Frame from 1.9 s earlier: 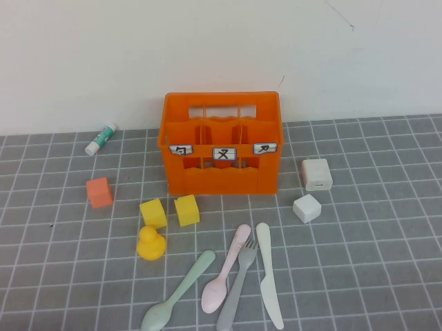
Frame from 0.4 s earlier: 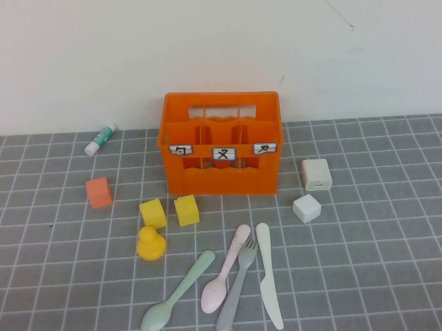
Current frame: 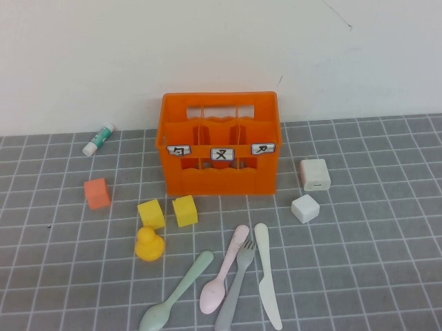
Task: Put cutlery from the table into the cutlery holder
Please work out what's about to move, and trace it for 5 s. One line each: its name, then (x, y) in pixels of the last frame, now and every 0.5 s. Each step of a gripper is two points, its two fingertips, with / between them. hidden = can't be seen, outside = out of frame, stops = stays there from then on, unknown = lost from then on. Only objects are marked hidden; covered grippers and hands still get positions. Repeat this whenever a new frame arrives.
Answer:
green spoon: (177, 292) (177, 292) (177, 292) (177, 292) (177, 292) (175, 293) (174, 293) (177, 263) (156, 198) (137, 118) (155, 78)
robot's left gripper: outside (46, 259)/(46, 259) (139, 262)/(156, 276) (167, 274)/(185, 291) (186, 269)/(204, 283) (193, 266)/(211, 279) (199, 273)/(207, 279) (202, 244)/(211, 249) (169, 172)/(180, 175) (138, 89)/(150, 90) (155, 60)/(166, 61)

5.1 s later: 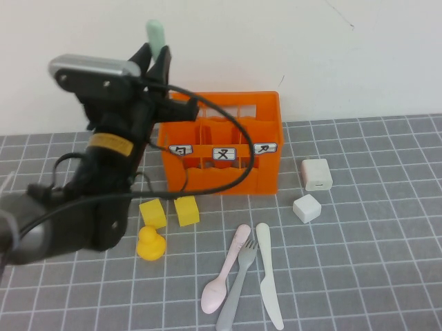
green spoon: (162, 74) (173, 101) (176, 137) stops
gray fork: (237, 285) (237, 285) (237, 285) (237, 285) (237, 285) (237, 285) (237, 285) (245, 287) (250, 289) stops
robot's left gripper: (162, 54)/(174, 55) (176, 85)/(186, 85) (163, 78)/(188, 78) (188, 176)/(196, 179) (191, 269)/(202, 275) (218, 254)/(241, 265) (225, 250)/(244, 260) (238, 256)/(253, 266) (259, 259)/(260, 259) (241, 249)/(243, 250) (252, 256)/(270, 268)

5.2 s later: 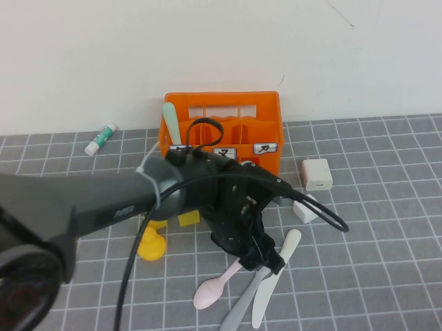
pink spoon: (230, 273) (230, 273) (229, 273) (223, 258) (193, 186) (163, 113) (153, 82) (171, 114) (186, 139) stops
robot's left gripper: (254, 258)/(270, 270) (246, 251)/(262, 263) (258, 259)/(265, 265) (259, 251)/(266, 257) (222, 182)/(232, 185) (168, 92)/(179, 92) (159, 49)/(169, 48) (188, 79)/(198, 80) (171, 51)/(190, 51) (151, 84)/(151, 84) (40, 196)/(40, 196)

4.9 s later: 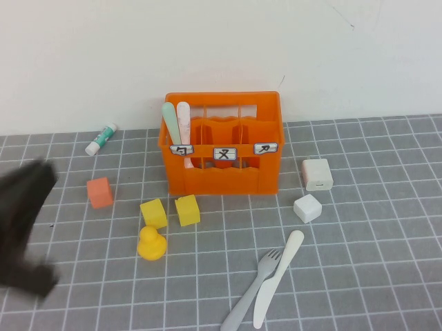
robot's left gripper: (60, 170)/(60, 170) (5, 270)/(5, 270) outside outside stops

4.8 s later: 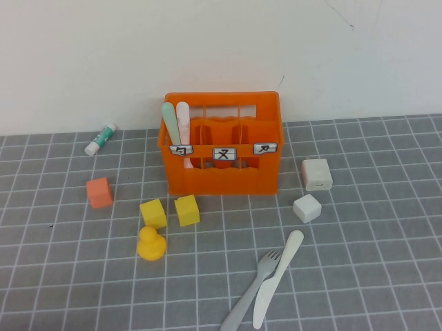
gray fork: (251, 290) (251, 290) (251, 290) (251, 290) (251, 290) (250, 287) (247, 283) (261, 287) (267, 289) stops
robot's right gripper: outside outside (306, 265)/(316, 261) (243, 254)/(262, 253) (246, 268)/(265, 269) (245, 274)/(264, 276) (244, 274)/(261, 275) (256, 280)/(263, 278) (252, 254)/(253, 254) (256, 250)/(267, 243) (254, 298)/(272, 285)

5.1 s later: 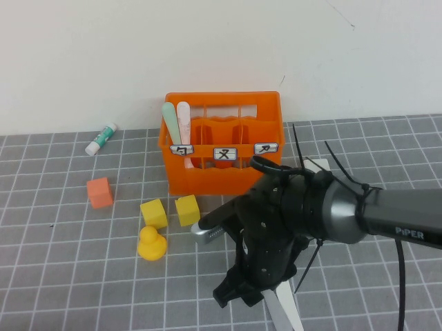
gray fork: (267, 289) (255, 279) (243, 269) (233, 255) (209, 156) (204, 63) (210, 82) (216, 101) (226, 153) stops
robot's right gripper: (249, 298)/(268, 284) (255, 304)/(273, 291) (252, 302)/(261, 296) (230, 262)/(238, 255) (206, 162)/(214, 156) (200, 74)/(209, 69) (202, 82)/(211, 78) (213, 104)/(222, 99) (219, 98)/(236, 90) (302, 199)/(318, 186) (278, 260)/(298, 249)

